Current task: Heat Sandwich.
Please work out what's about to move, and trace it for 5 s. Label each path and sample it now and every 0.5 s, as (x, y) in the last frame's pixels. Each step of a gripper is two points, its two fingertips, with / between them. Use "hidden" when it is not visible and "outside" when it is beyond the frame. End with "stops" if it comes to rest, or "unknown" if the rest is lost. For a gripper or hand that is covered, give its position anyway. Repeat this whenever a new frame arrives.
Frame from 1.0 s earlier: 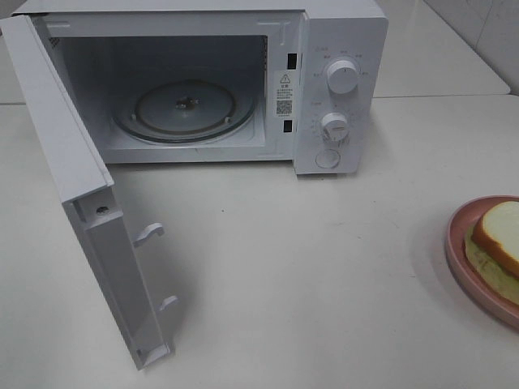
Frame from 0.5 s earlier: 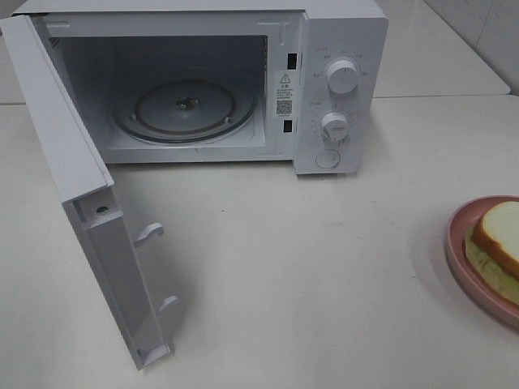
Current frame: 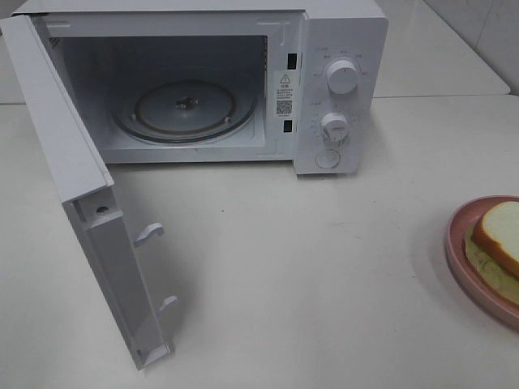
white microwave door: (85, 174) (85, 174) (85, 174) (85, 174) (85, 174) (85, 174) (95, 170) (121, 154) (156, 125) (166, 105) (167, 100)
black robot gripper: outside outside outside outside outside outside outside (84, 153)/(63, 107) (146, 139)/(119, 97) (209, 117)/(176, 85) (255, 108)/(222, 77)

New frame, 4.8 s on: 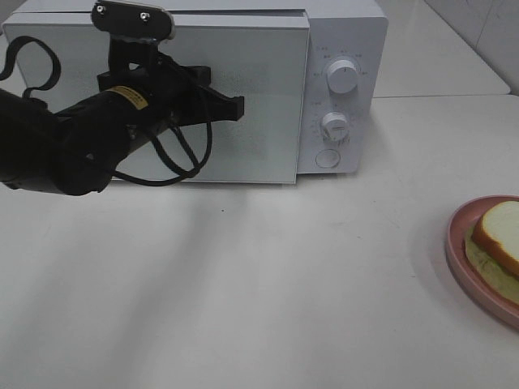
black robot gripper: (242, 107)/(209, 75) (274, 109)/(242, 80) (284, 110)/(251, 82) (292, 112)/(259, 86) (297, 115)/(264, 96) (289, 166)/(282, 136) (230, 240)/(230, 194) (118, 211)/(114, 164) outside outside outside

